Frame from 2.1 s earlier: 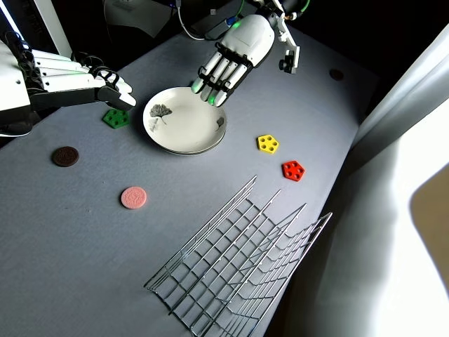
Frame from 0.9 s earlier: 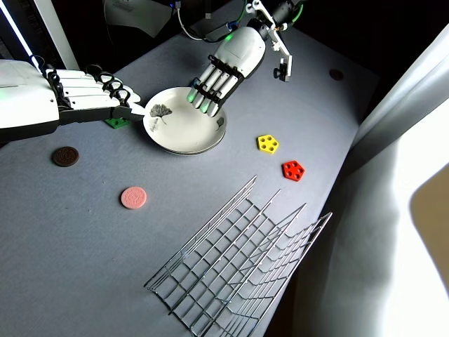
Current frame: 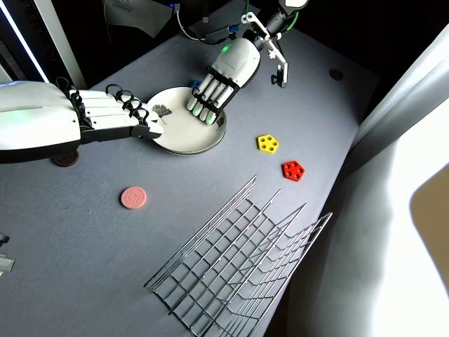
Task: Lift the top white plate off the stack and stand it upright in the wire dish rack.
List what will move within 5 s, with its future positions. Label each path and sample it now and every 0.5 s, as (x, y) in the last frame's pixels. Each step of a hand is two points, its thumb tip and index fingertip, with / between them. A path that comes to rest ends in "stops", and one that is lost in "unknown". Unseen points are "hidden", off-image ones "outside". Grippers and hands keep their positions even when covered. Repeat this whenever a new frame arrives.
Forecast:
white plate with leaf print: (184, 119) (184, 121) (177, 121) (167, 123) (160, 124) (158, 124) (158, 125) (158, 125) (159, 126) (165, 126) (173, 126)
left robot hand: (109, 121)/(152, 114) (112, 124)/(154, 119) (114, 134)/(156, 129) (111, 141)/(155, 132) (108, 150)/(160, 130) (102, 164)/(167, 128) (114, 159)/(167, 128) (126, 155)/(167, 129) (138, 151)/(167, 130) (145, 150)/(172, 126) (155, 148)/(178, 121)
right robot hand: (202, 91)/(189, 109) (201, 93)/(188, 111) (195, 94)/(182, 112) (185, 95)/(170, 115) (178, 98)/(162, 117) (175, 98)/(160, 117) (176, 98)/(160, 117) (176, 98)/(161, 117) (177, 98)/(161, 117) (197, 91)/(185, 118) (217, 83)/(206, 110)

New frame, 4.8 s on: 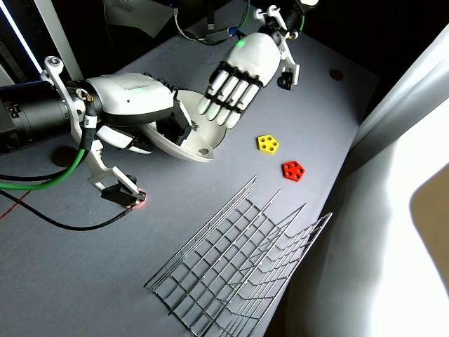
white plate with leaf print: (170, 126) (180, 126) (192, 127) (209, 128) (229, 128) (250, 135) (271, 145) (293, 155) (279, 170) (265, 191) (249, 212)
left robot hand: (152, 150)/(175, 122) (163, 146)/(186, 118) (177, 141)/(198, 115) (193, 139)/(215, 112) (210, 140)/(233, 110) (229, 147)/(256, 114) (248, 158)/(281, 122) (268, 169)/(306, 129) (254, 175)/(293, 143) (241, 189)/(280, 157) (224, 205)/(264, 176)
right robot hand: (213, 84)/(200, 112) (225, 79)/(220, 106) (235, 74)/(239, 104) (241, 71)/(252, 107) (246, 69)/(264, 112) (247, 69)/(267, 114) stops

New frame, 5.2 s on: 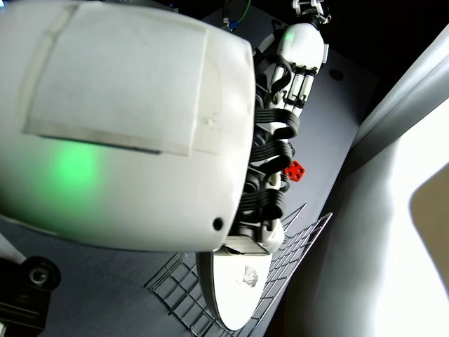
white plate with leaf print: (239, 223) (226, 226) (215, 233) (215, 262) (212, 254) (208, 250) (209, 256) (215, 268) (221, 266) (224, 268) (227, 270)
left robot hand: (214, 214)/(255, 186) (203, 217)/(244, 190) (193, 221)/(239, 195) (196, 249)/(242, 221) (193, 242)/(239, 214) (191, 241)/(235, 211) (192, 246)/(234, 217) (199, 257)/(244, 227) (208, 253)/(267, 224) (210, 253)/(274, 227) (213, 253)/(281, 231)

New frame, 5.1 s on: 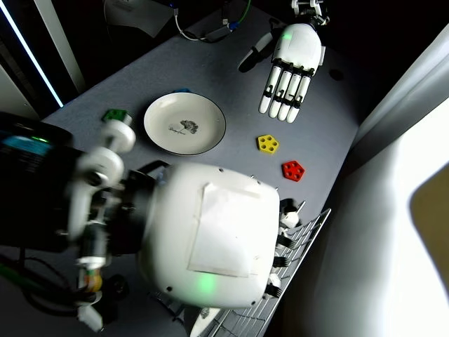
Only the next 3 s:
white plate with leaf print: (227, 270) (228, 267) (249, 279) (254, 281) stops
wire dish rack: (238, 266) (234, 259) (254, 268) (257, 271) stops
left robot hand: (214, 253)/(282, 232) (214, 249)/(274, 228) (235, 221)/(317, 242) (235, 212)/(317, 235) (225, 183)/(298, 194) (212, 147)/(275, 146) (200, 112)/(251, 97)
right robot hand: (240, 70)/(262, 112) (241, 70)/(262, 112) (239, 69)/(262, 110) (241, 67)/(263, 107) (242, 66)/(265, 105) (243, 65)/(267, 103) (244, 64)/(269, 102)

